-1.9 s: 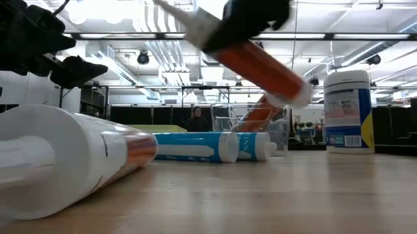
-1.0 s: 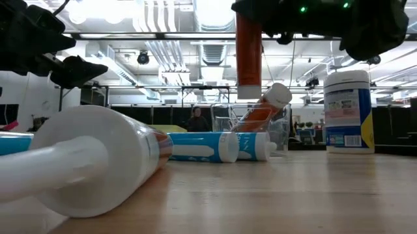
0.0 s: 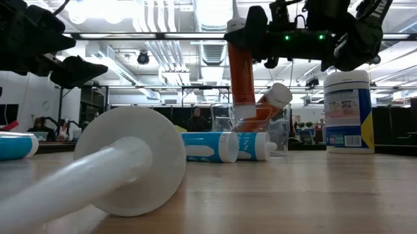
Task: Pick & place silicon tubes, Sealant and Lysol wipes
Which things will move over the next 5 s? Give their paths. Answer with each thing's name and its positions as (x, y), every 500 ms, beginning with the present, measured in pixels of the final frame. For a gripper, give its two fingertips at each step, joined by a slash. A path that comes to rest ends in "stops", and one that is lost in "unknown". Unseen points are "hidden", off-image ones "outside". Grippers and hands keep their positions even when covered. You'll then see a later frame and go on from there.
orange and white sealant tube: (241, 67) (236, 97) (231, 127) (235, 131) stops
orange and white sealant tube: (121, 164) (137, 164) (154, 164) (193, 163) (220, 164) (240, 164) (265, 164) (300, 161) (334, 159) (386, 163) hidden
robot's right gripper: (225, 37)/(232, 44) (222, 33)/(235, 48) (223, 33)/(235, 48) (224, 28)/(236, 45) (218, 26)/(228, 44) (211, 30)/(222, 59) (188, 49)/(215, 92) (172, 85)/(225, 112) (155, 147)/(231, 157) (123, 87)/(192, 111) outside/(249, 44)

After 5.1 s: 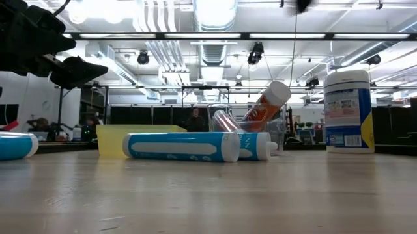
orange and white sealant tube: hidden hidden hidden (246, 44) (244, 48) (254, 38) (271, 30) (294, 35) (318, 40) (327, 41) (329, 43)
robot's right gripper: outside/(298, 16) outside outside (254, 10)/(274, 17) (211, 49)/(230, 48) (240, 31)/(256, 36) (252, 21)/(267, 23) (277, 31)/(290, 32) (305, 41)/(317, 41) (313, 46)/(325, 46) (314, 48)/(326, 47)

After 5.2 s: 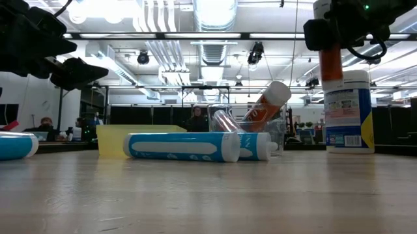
orange and white sealant tube: (329, 44) (329, 44) (324, 46) (321, 43) (319, 39) (317, 28) (319, 24) (306, 38) (290, 40) (292, 40) (281, 54)
robot's right gripper: (314, 49)/(327, 48) (314, 48)/(326, 47) (310, 50)/(322, 49) (306, 46)/(319, 45) (304, 43)/(316, 43) (300, 27)/(312, 30) (301, 22)/(312, 25) (291, 43)/(304, 42) (277, 45)/(289, 42) (279, 40)/(292, 39) (272, 59)/(284, 57)

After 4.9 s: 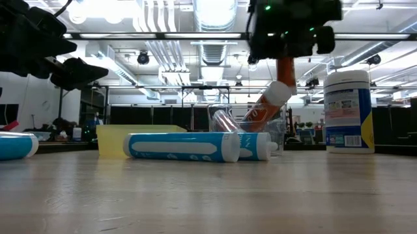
orange and white sealant tube: (284, 54) (271, 56) (265, 41) (277, 38) (289, 45) (275, 58) (262, 73) (255, 85) (248, 94) (250, 97) (251, 104)
robot's right gripper: (274, 56)/(287, 55) (262, 60)/(273, 55) (252, 49)/(261, 47) (271, 18)/(280, 24) (279, 46)/(291, 45) (263, 40)/(273, 43) (251, 71)/(260, 73) (245, 81)/(253, 83) (237, 89)/(245, 89) (238, 92)/(247, 93) (239, 92)/(249, 93)

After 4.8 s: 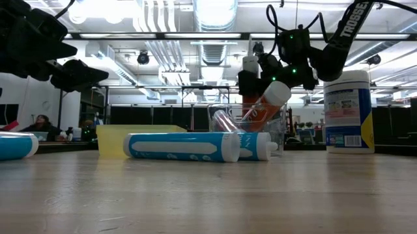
orange and white sealant tube: (251, 99) (251, 112) stops
robot's right gripper: (239, 92)/(248, 94) (237, 92)/(250, 93) (237, 89)/(251, 91) (241, 58)/(255, 58) (246, 38)/(260, 39) (247, 34)/(259, 44) (243, 29)/(253, 43) (231, 7)/(231, 24) outside/(223, 19) outside/(218, 9) outside/(217, 5)

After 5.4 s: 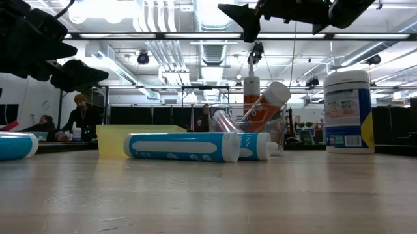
robot's right gripper: outside/(217, 5) outside/(217, 7) (240, 7)/(237, 34) (293, 19)/(289, 40) outside/(334, 13) outside/(335, 7) (335, 6)/(328, 24) (319, 65)/(319, 69) (326, 60)/(318, 68) stops

